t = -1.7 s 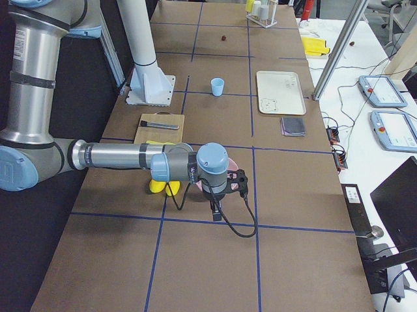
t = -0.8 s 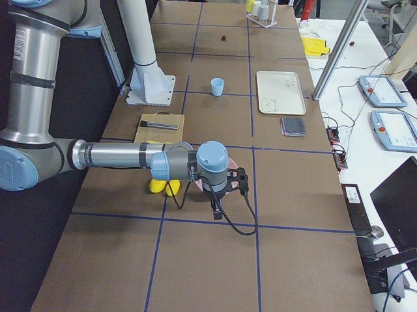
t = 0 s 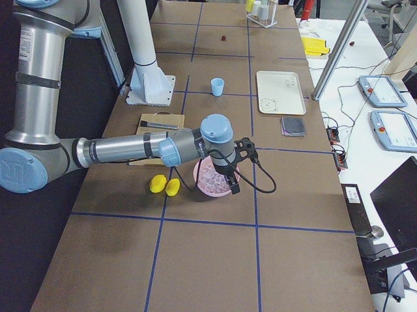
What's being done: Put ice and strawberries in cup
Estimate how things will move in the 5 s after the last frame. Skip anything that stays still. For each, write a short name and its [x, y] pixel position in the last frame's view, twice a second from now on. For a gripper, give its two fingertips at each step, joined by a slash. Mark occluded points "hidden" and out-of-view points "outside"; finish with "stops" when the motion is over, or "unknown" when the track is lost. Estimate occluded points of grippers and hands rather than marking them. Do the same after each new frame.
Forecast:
clear ice cube: hidden [227, 174] [227, 174] [227, 174] [227, 174] [227, 174] [228, 172] [231, 161] [235, 151] [235, 135] [232, 111]
robot's right gripper: [225, 173]/[233, 193] [225, 159]/[236, 176] [224, 154]/[235, 168] [221, 156]/[231, 170] [218, 159]/[228, 173] [217, 161]/[226, 174] [216, 163]/[224, 174] [219, 165]/[222, 169] [227, 151]/[229, 156] [239, 125]/[240, 130] [237, 100]/[238, 104]

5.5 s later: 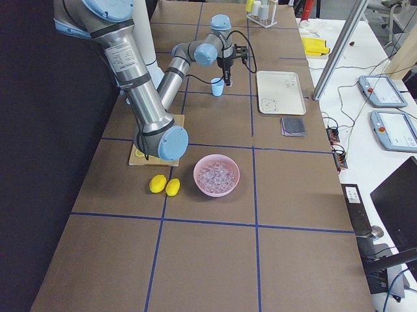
clear ice cube: [229, 85] [222, 81] [216, 76] [213, 76] [214, 78] [214, 81] hidden hidden hidden hidden hidden
robot's right gripper: [226, 78]/[226, 82] [219, 69]/[219, 72] [215, 68]/[215, 71] [213, 75]/[213, 78] [214, 79]/[214, 82] [215, 78]/[215, 83] [220, 73]/[220, 83] [228, 85]/[232, 96] [236, 109]/[239, 122] [229, 139]/[230, 155] [224, 154]/[222, 171]

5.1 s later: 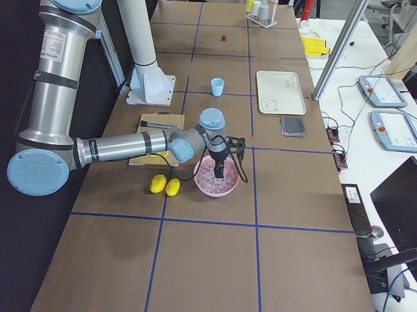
clear ice cube: [215, 183] hidden hidden hidden [215, 182] [216, 176] [226, 157] [238, 134] [235, 112] [229, 90] [222, 81]
robot's right gripper: [224, 158]/[222, 175] [224, 166]/[221, 182] [222, 173]/[219, 187] [218, 176]/[216, 189] [219, 176]/[217, 184] [220, 173]/[220, 177] [226, 157]/[225, 162] [240, 129]/[240, 133] [238, 101]/[239, 104] [228, 82]/[229, 85] [220, 77]/[220, 80]

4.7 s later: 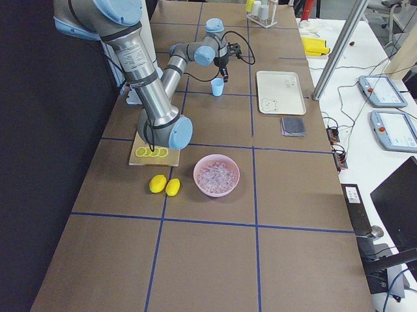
robot's right gripper: [223, 79]/[224, 81] [217, 78]/[218, 81] [215, 77]/[217, 82] [220, 73]/[222, 83] [226, 86]/[230, 97] [224, 115]/[231, 128] [216, 145]/[225, 161] [213, 161]/[221, 176] [210, 162]/[218, 177] [208, 167]/[214, 182] [207, 169]/[212, 181]

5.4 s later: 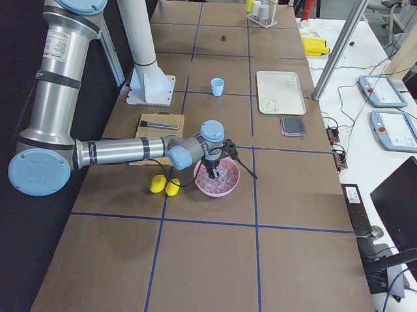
clear ice cube: [215, 177] [223, 159] [231, 140] [232, 112] [221, 81] [219, 80] [216, 80] hidden hidden hidden hidden
robot's right gripper: [208, 172]/[211, 177] [213, 163]/[214, 167] [233, 135]/[233, 139] [236, 99]/[236, 103] [221, 78]/[221, 80] [216, 76]/[216, 78] [216, 75]/[216, 80] [222, 70]/[222, 80] [240, 78]/[243, 90] [254, 103]/[260, 118] [249, 148]/[258, 166]

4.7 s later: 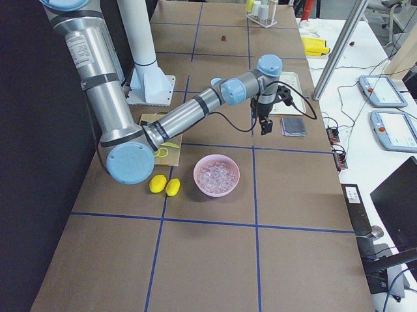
robot's left gripper: outside/[232, 0] outside outside outside/[234, 0] outside/[234, 2] [233, 8]/[230, 13] [228, 24]/[226, 30] [224, 32]/[222, 38] [221, 36]/[220, 42] [221, 37]/[220, 43] [221, 39]/[220, 43]
robot's right gripper: [255, 120]/[263, 136] [238, 169]/[246, 190] [212, 198]/[214, 221] stops

